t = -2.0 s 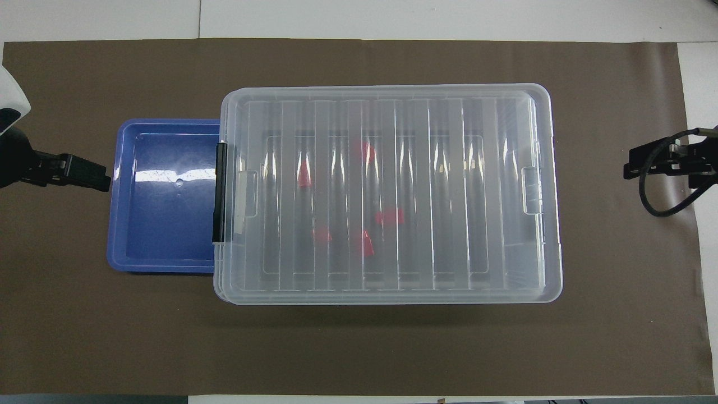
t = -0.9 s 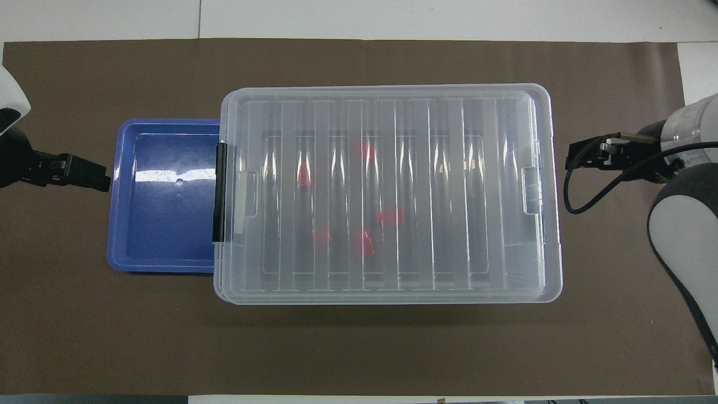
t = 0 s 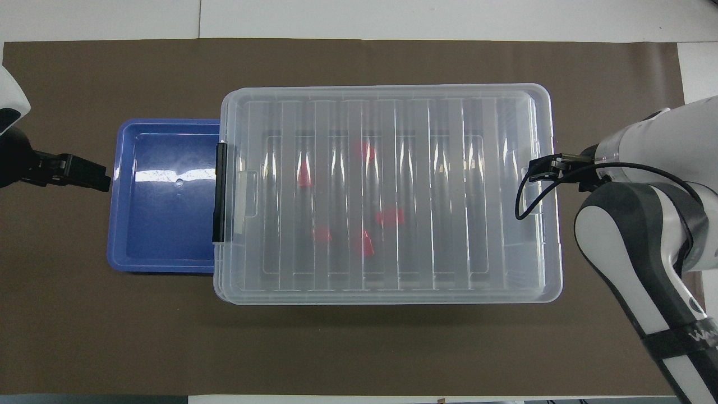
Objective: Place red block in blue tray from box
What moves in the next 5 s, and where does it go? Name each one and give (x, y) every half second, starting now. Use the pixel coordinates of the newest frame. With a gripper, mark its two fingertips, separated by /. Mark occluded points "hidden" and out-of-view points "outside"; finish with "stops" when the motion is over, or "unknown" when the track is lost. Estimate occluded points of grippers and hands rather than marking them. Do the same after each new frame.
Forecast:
clear plastic box lid: (390, 194) (405, 194) (444, 195) (477, 195) (491, 196) (509, 196) stops
red block: (304, 174) (304, 174) (304, 174) (304, 174) (304, 174) (304, 174) (304, 174) hidden hidden hidden (279, 171)
robot's left gripper: (100, 181)/(40, 177) (100, 181)/(40, 177) (100, 181)/(40, 177) (100, 182)/(40, 178) (104, 180)/(45, 175) (213, 173)/(157, 168) (305, 179)/(258, 179) (320, 176)/(279, 177) (323, 181)/(287, 182) (311, 179)/(297, 179) (285, 179)/(269, 179)
robot's right gripper: (580, 184)/(535, 176) (602, 182)/(557, 178) (642, 181)/(596, 180) (676, 185)/(630, 185) (687, 186)/(642, 186) (714, 187)/(667, 189) (717, 187)/(670, 189) (711, 172)/(661, 173) (692, 172)/(636, 172) (675, 178)/(617, 176) (674, 178)/(617, 175)

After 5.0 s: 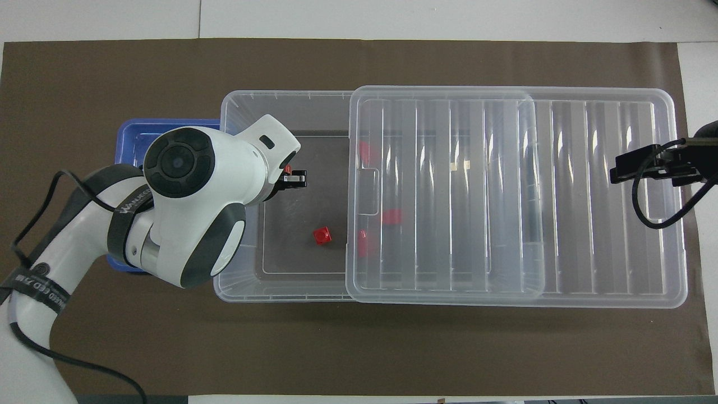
clear plastic box lid: (515, 196) (515, 196) (515, 196) (515, 196) (509, 196) (494, 195) (453, 193) (418, 193) (410, 193) (401, 194) (391, 194)
red block: (285, 172) (201, 173) (161, 183) (163, 183) (174, 186) stops
robot's left gripper: (288, 178)/(272, 178) (209, 189)/(191, 192) (167, 203)/(151, 207) (175, 187)/(162, 192) (184, 182)/(158, 194) (181, 165)/(141, 178) (167, 153)/(120, 157) (127, 149)/(68, 148) (100, 169)/(40, 163) (103, 175)/(44, 167) (108, 175)/(50, 166)
robot's right gripper: (674, 178)/(617, 176) (688, 175)/(631, 175) outside/(713, 184) (706, 183)/(705, 183) (687, 186)/(687, 186) (658, 181)/(657, 181) (616, 176)/(615, 176) (584, 175)/(583, 175) (573, 175)/(573, 175) (568, 176)/(568, 176) (559, 177)/(558, 177)

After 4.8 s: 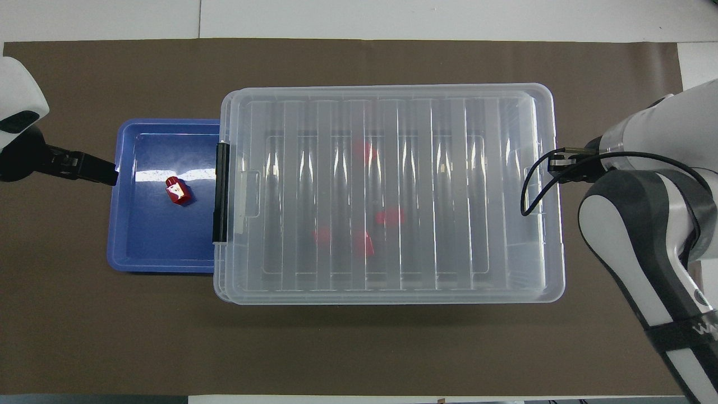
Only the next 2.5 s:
robot's left gripper: (108, 175)/(49, 166) (106, 175)/(48, 166) (90, 172)/(31, 166) stops
robot's right gripper: (561, 176)/(561, 176) (555, 177)/(555, 177) (556, 178)/(555, 178) (600, 173)/(591, 171) (695, 171)/(639, 164) (705, 170)/(644, 162)

